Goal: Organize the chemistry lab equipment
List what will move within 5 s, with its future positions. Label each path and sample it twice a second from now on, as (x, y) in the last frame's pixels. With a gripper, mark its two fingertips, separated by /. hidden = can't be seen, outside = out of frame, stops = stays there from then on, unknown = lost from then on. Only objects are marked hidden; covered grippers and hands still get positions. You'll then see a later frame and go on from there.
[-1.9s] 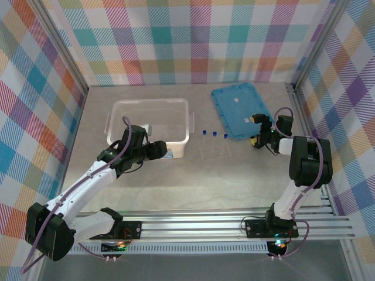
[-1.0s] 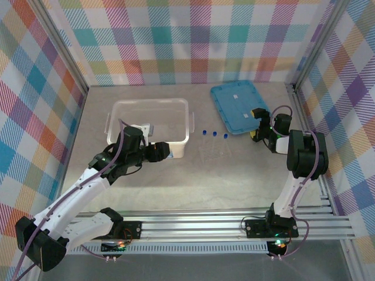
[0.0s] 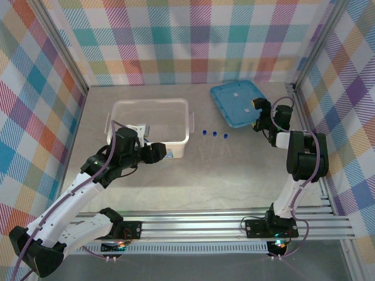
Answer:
blue plastic lid: (240, 104) (240, 102) (240, 103) (241, 106) (241, 110) (240, 106) (238, 99) (238, 99) (238, 98) (238, 99) (248, 81)
robot's right gripper: (252, 102)/(252, 117) (251, 104)/(250, 116) (249, 109)/(249, 120) (250, 110)/(249, 121) (250, 112)/(250, 126) (253, 114)/(253, 124) (249, 105)/(248, 113) (248, 104)/(247, 111) (250, 107)/(249, 109) (249, 110)/(249, 112) (258, 98)/(259, 100)

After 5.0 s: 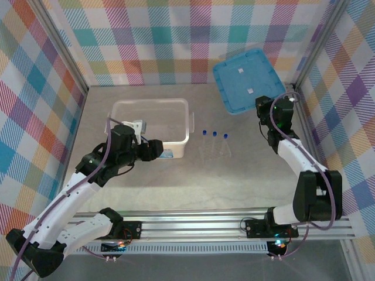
blue plastic lid: (248, 81) (256, 73) (229, 64) (195, 77) (167, 87) (165, 92) (163, 96) (162, 97) (161, 95) (161, 92) (159, 89)
robot's left gripper: (148, 145)/(161, 145) (142, 137)/(156, 136) (136, 130)/(155, 126) (139, 121)/(149, 110) (138, 105)/(135, 92) (137, 98)/(132, 85) (137, 98)/(135, 89) (138, 97)/(136, 91) (138, 95)/(137, 92) (138, 92)/(136, 89) (135, 88)/(134, 86)
robot's right gripper: (259, 98)/(259, 100) (265, 92)/(266, 94) (246, 90)/(248, 90) (202, 100)/(205, 99) (186, 106)/(187, 104) (177, 112)/(178, 110) (174, 113)/(175, 112) (172, 114)/(173, 112) (171, 115)/(171, 113) (171, 117)/(173, 110) (177, 118)/(185, 105)

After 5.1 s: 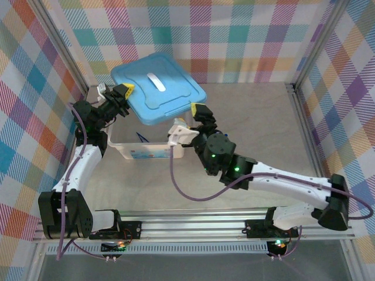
blue plastic lid: (158, 88) (155, 90) (149, 87) (145, 88) (143, 87) (141, 88) (141, 91) (144, 91) (146, 91) (158, 85) (163, 80)
robot's left gripper: (135, 88)/(133, 86) (133, 91)/(132, 88) (130, 89)/(129, 87) (128, 92)/(127, 90) (126, 92)/(125, 90) (124, 93)/(123, 91) (125, 95)/(123, 93) (123, 96)/(122, 94) (127, 104)/(124, 97) (129, 117)/(130, 108) (118, 120)/(123, 112)
robot's right gripper: (181, 119)/(192, 105) (196, 111)/(210, 106) (184, 113)/(190, 118) (177, 108)/(179, 115) (176, 108)/(177, 115) (173, 107)/(174, 113) (168, 101)/(168, 105) (166, 100)/(166, 101) (167, 97)/(167, 98) (180, 89)/(180, 90) (189, 81)/(189, 82)

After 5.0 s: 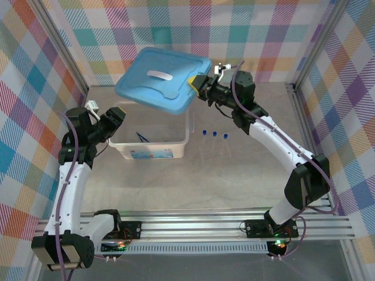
blue plastic lid: (163, 80) (156, 94) (151, 104) (149, 109) (147, 111) (146, 114) (147, 116) (148, 118) (149, 119) (150, 121) (151, 122)
robot's left gripper: (117, 120)/(123, 112) (101, 132)/(107, 123) (101, 141)/(107, 131) (99, 138)/(105, 129) (101, 139)/(106, 130) (101, 140)/(106, 132) (103, 139)/(108, 131) (103, 139)/(109, 131) (104, 139)/(109, 131) (105, 139)/(110, 131) (107, 140)/(113, 132)
robot's right gripper: (189, 81)/(189, 82) (184, 88)/(184, 89) (178, 94)/(178, 95) (173, 99)/(173, 100) (172, 100)/(172, 101) (172, 101)/(172, 102) (173, 104)/(174, 108) (179, 102)/(183, 111) (183, 108)/(189, 116) (185, 105)/(192, 113) (179, 109)/(187, 116)

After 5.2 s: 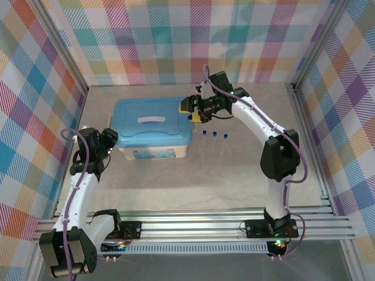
robot's left gripper: (108, 141)/(114, 133) (106, 143)/(114, 133) (100, 139)/(107, 126) (110, 130)/(116, 119) (110, 129)/(116, 120) (110, 128)/(115, 119) (110, 127)/(115, 120) (111, 127)/(116, 120) (113, 127)/(119, 121) stops
robot's right gripper: (180, 111)/(189, 118) (186, 111)/(199, 115) (186, 111)/(200, 115) (187, 112)/(200, 117) (186, 114)/(199, 119) (186, 115)/(199, 120) (185, 116)/(198, 121) (184, 118)/(195, 122) (185, 115)/(194, 118) (184, 113)/(193, 115) (184, 111)/(192, 113)

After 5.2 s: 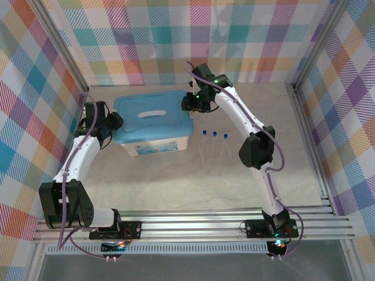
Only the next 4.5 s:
blue plastic lid: (152, 117) (153, 114) (161, 108) (165, 104) stops
translucent white storage box: (154, 124) (154, 121) (161, 115) (165, 112) stops
robot's left gripper: (113, 124)/(119, 120) (114, 122)/(120, 117) (122, 113)/(128, 108) (126, 110)/(134, 104) (124, 112)/(133, 104) (116, 113)/(126, 103) (108, 121)/(128, 113) (125, 144)/(146, 142) (120, 145)/(142, 144) (118, 148)/(139, 147)
robot's right gripper: (183, 110)/(191, 111) (186, 109)/(191, 109) (193, 104)/(198, 104) (196, 101)/(202, 102) (190, 99)/(202, 101) (193, 94)/(209, 96) (224, 103)/(245, 104) (246, 123)/(267, 127) (246, 136)/(267, 137) (242, 137)/(263, 135)

